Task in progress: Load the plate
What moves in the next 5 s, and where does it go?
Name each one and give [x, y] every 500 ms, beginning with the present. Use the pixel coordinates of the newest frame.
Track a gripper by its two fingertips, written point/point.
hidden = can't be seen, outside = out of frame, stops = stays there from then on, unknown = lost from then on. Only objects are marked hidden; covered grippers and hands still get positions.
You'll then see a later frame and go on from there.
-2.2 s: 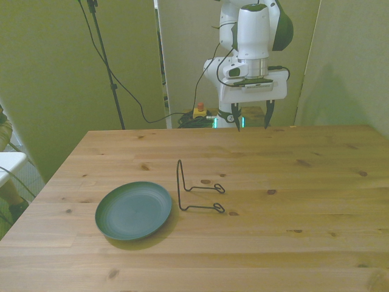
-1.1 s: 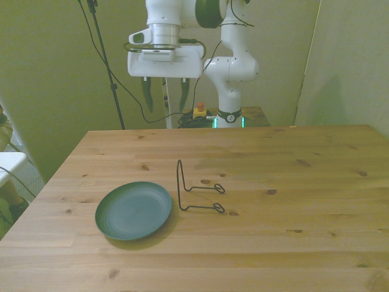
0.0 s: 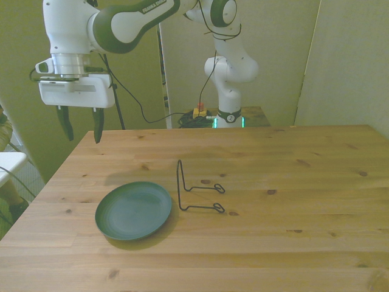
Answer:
green plate: [134, 210] [134, 210] [134, 210] [134, 210] [134, 210] [134, 210] [134, 210] [134, 210] [134, 209] [134, 204] [130, 185]
robot gripper: [71, 141]/[97, 143] [66, 164]/[91, 165] [76, 184]/[102, 184] [81, 191]/[105, 190] [86, 198]/[111, 196] [92, 204]/[116, 201] [97, 207]/[122, 205] [101, 208]/[122, 206] [103, 204]/[116, 203] [101, 196]/[108, 195] [94, 174]/[97, 174]

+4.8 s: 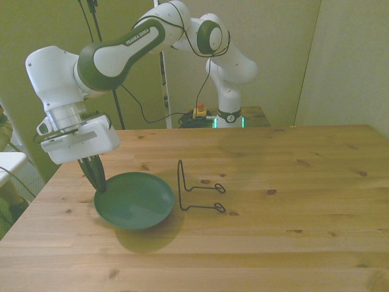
green plate: [134, 201] [123, 161] [130, 136] [138, 140] [146, 145] [154, 150] [174, 144] [194, 139] [209, 118] [204, 118] [196, 124]
robot gripper: [100, 192]/[103, 191] [85, 148]/[89, 148] [89, 119]/[93, 119] [96, 123]/[101, 123] [104, 127]/[108, 127] [112, 131]/[116, 131] [132, 125]/[136, 125] [151, 119]/[156, 119] [167, 99]/[170, 98] [166, 98]/[170, 97] [162, 102]/[166, 101]

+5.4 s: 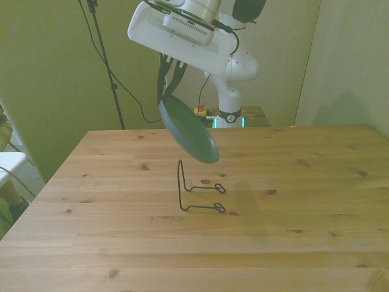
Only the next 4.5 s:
green plate: [188, 129] [186, 135] [185, 141] [185, 149] [188, 156] [192, 165] [193, 173] stops
robot gripper: [159, 105]/[163, 104] [164, 106]/[168, 106] [166, 111]/[170, 111] [168, 118]/[172, 118] [173, 124]/[177, 124] [178, 134]/[182, 135] [179, 143]/[183, 144] [179, 147]/[183, 147] [178, 146]/[182, 147] [173, 129]/[185, 140]

